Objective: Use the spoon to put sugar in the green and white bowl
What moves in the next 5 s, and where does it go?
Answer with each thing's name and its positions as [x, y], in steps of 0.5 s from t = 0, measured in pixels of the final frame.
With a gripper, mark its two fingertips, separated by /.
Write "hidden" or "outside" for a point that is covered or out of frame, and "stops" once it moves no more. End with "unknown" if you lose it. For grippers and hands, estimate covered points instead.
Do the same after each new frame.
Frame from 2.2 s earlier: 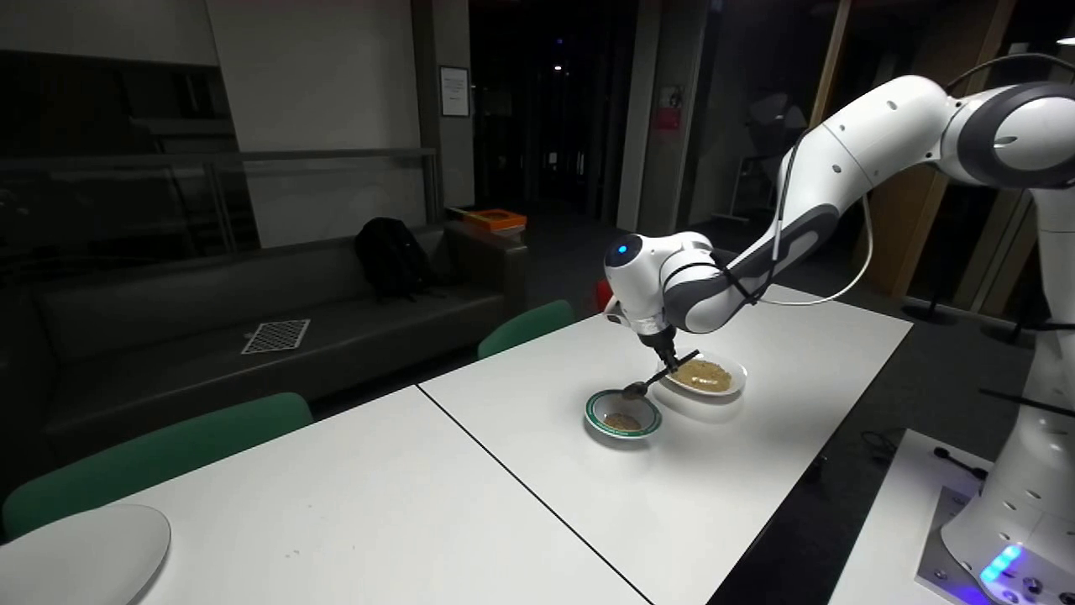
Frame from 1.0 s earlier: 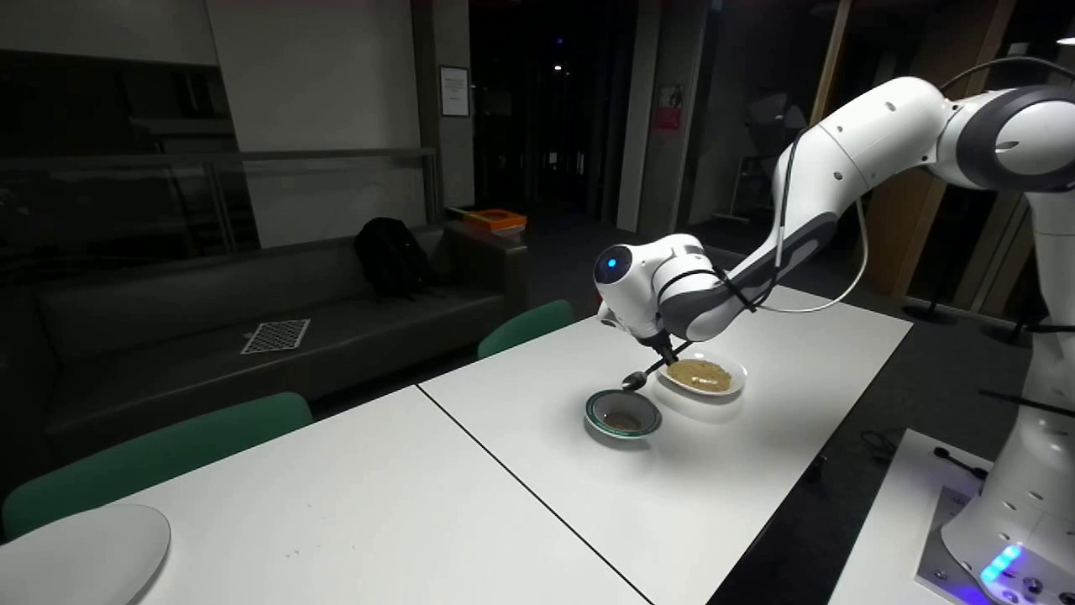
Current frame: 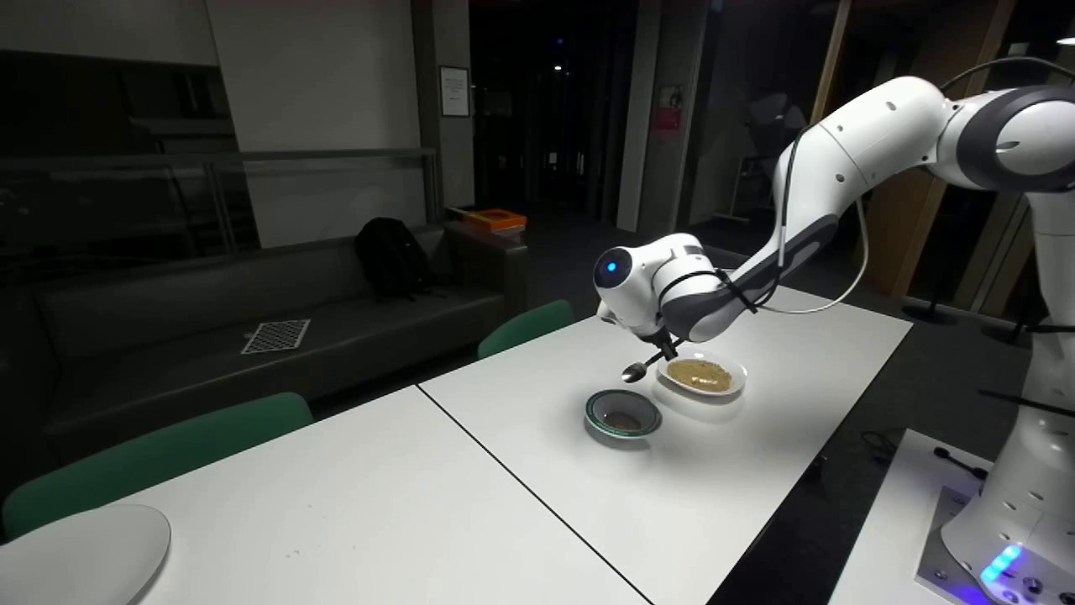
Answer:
metal spoon with black handle: [653, 361] [661, 345] [672, 331] [689, 325] [708, 326] [717, 340] [718, 357] [717, 363] [717, 369] [715, 372] [707, 368]
gripper: [666, 346]/[668, 350] [675, 338]/[676, 342] [681, 317]/[681, 320] [698, 317]/[697, 320] [723, 324]/[722, 327] [730, 341]/[728, 342] [733, 361]/[732, 362] [731, 366]/[729, 366] [732, 375]/[731, 375] [729, 377]/[727, 377] [720, 374]/[718, 374]

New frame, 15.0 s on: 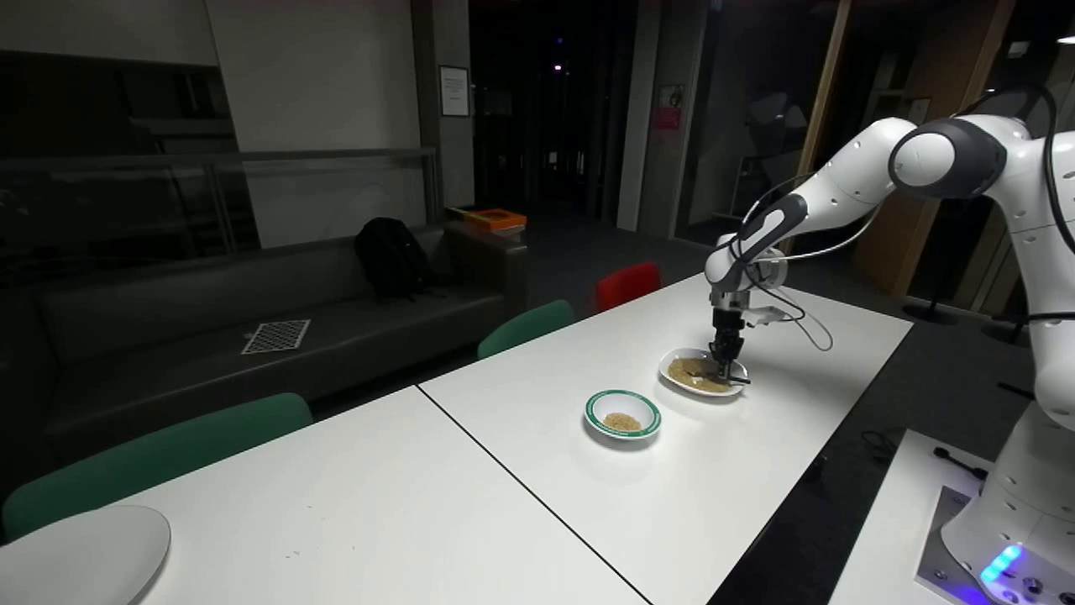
metal spoon with black handle: [716, 376] [717, 373] [722, 370] [722, 365] [724, 365] [725, 363] [721, 356] [721, 352] [724, 352] [724, 363] [730, 356]
gripper: [726, 377]/[724, 377] [730, 374]/[728, 375] [735, 371]/[733, 372] [735, 368]/[733, 369] [735, 367]/[733, 369] [739, 368]/[737, 370] [733, 360]/[731, 362] [731, 356]/[729, 357] [735, 355]/[733, 357] [734, 369]/[732, 371] [742, 360]/[740, 361]

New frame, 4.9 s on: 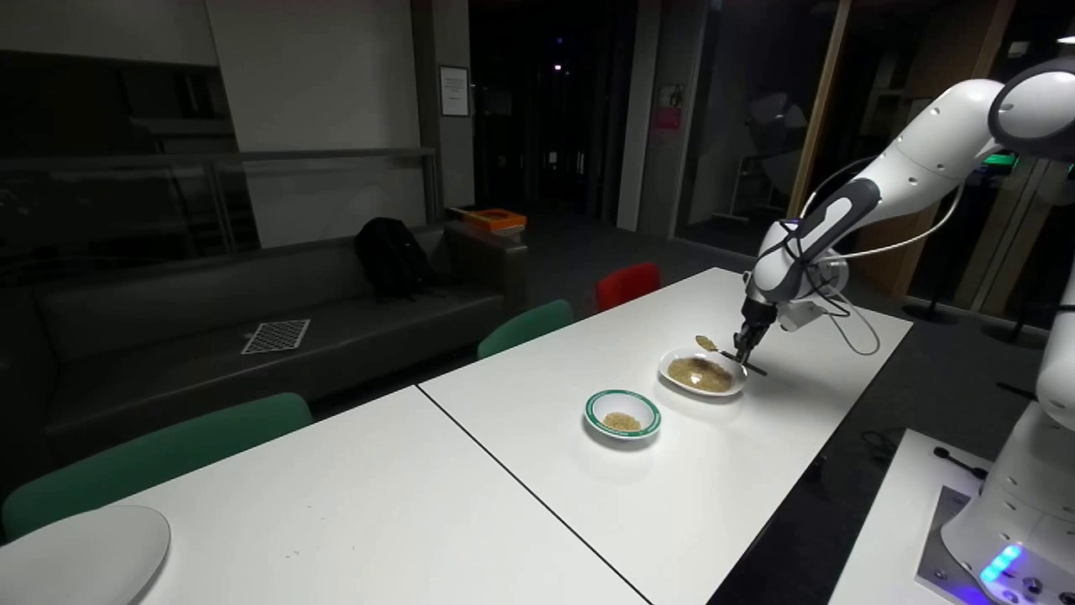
metal spoon with black handle: [729, 356] [736, 357] [734, 360] [726, 363] [718, 370] [715, 367] [714, 362] [713, 361] [712, 360] [712, 362] [709, 370]

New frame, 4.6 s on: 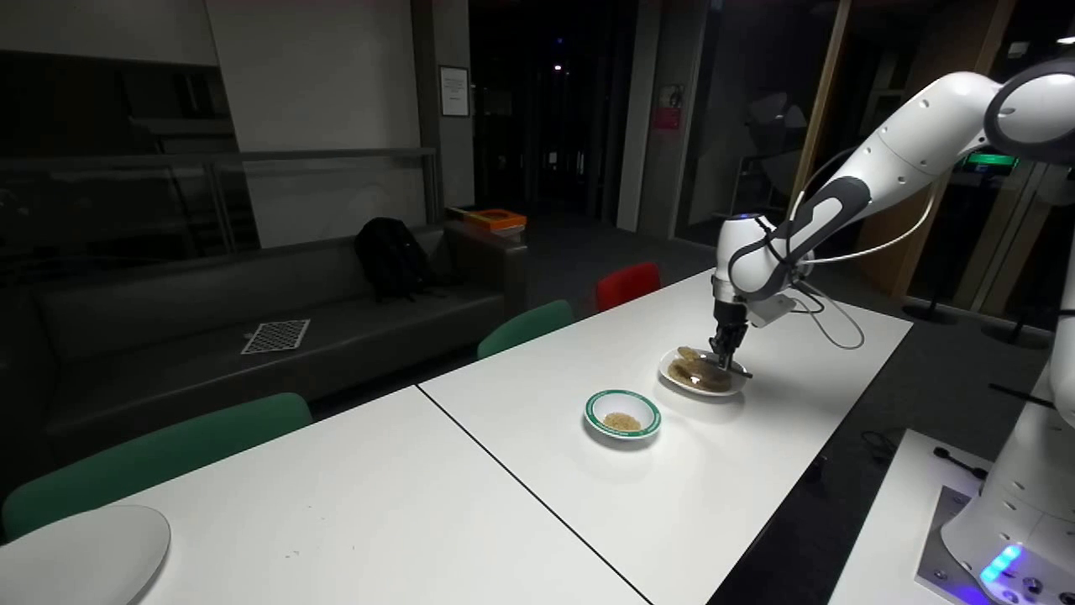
metal spoon with black handle: [712, 363] [709, 372] [705, 381] [699, 386] [692, 390] [686, 395] [686, 401] [687, 405] [681, 408] [671, 413] [663, 412]
gripper: [725, 366]/[722, 368] [720, 372]/[718, 373] [716, 383]/[714, 385] [712, 387]/[710, 389] [704, 390]/[703, 393] [698, 396]/[696, 399] [699, 402]/[698, 406] [700, 405]/[699, 408] [695, 407]/[694, 411] [685, 412]/[683, 416] [675, 413]/[674, 416]

